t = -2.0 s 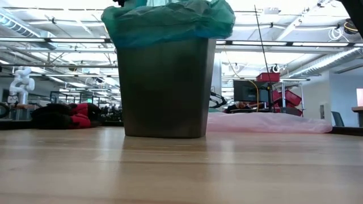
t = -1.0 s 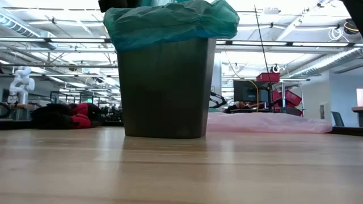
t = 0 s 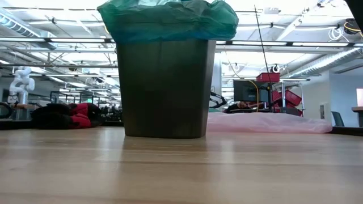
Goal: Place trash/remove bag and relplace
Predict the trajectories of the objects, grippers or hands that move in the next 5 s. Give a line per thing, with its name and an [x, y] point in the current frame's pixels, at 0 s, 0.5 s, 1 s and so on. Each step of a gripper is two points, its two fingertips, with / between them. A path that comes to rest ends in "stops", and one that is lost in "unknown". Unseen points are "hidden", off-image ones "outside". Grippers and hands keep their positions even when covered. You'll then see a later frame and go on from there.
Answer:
green trash bag: [166, 53] [166, 53] [166, 53] [166, 53] [166, 48] [167, 44] [169, 40] [168, 38] [167, 37] stops
robot's right gripper: outside outside outside outside outside outside outside/[220, 1] outside outside outside outside

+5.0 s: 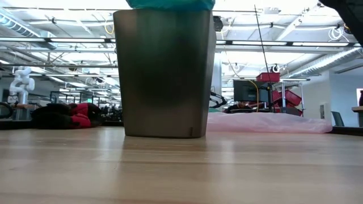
green trash bag: [167, 36] [162, 35] [156, 36] [159, 39] [164, 42] [164, 48] [161, 50] [157, 52] [157, 53] [157, 55] [158, 62]
robot's left gripper: outside outside outside outside outside [127, 8]/[127, 8] [121, 13]/[121, 13] [120, 14]/[120, 14] [120, 13]/[120, 13] [128, 4]/[128, 4] [129, 2]/[129, 2]
robot's right gripper: outside outside outside [197, 0]/[197, 0] outside outside outside [163, 14]/[163, 13] outside [176, 1]/[176, 1] outside

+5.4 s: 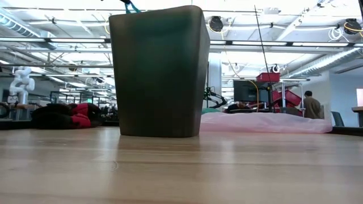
green trash bag: [158, 68] [158, 69] [158, 70] [158, 71] [158, 70] [162, 51] [163, 54] [163, 59] stops
robot's left gripper: [128, 3]/[128, 3] [128, 3]/[128, 3] [128, 3]/[128, 3] [128, 2]/[128, 2] [128, 2]/[128, 2] outside outside outside outside outside outside
robot's right gripper: outside [174, 9]/[174, 19] [185, 17]/[185, 17] [185, 8]/[184, 14] [182, 23]/[182, 24] outside outside outside outside outside outside

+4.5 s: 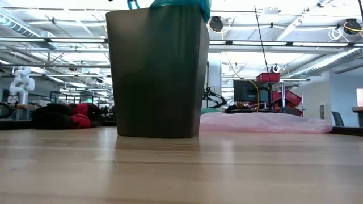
green trash bag: [163, 60] [163, 60] [163, 61] [163, 58] [160, 56] [160, 52] [159, 49] [158, 45] [158, 42] stops
robot's left gripper: outside outside [128, 1]/[128, 1] [128, 1]/[128, 1] [128, 1]/[128, 1] outside outside outside outside outside outside
robot's right gripper: outside outside [197, 8]/[198, 9] outside outside outside outside outside outside outside outside

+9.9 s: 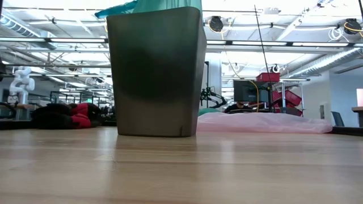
green trash bag: [157, 36] [155, 37] [153, 38] [152, 38] [152, 38] [152, 38] [151, 38] [152, 40] [154, 38] [165, 17] [182, 3]
robot's right gripper: outside outside outside outside outside outside outside outside/[142, 12] [118, 25]/[125, 32] outside outside

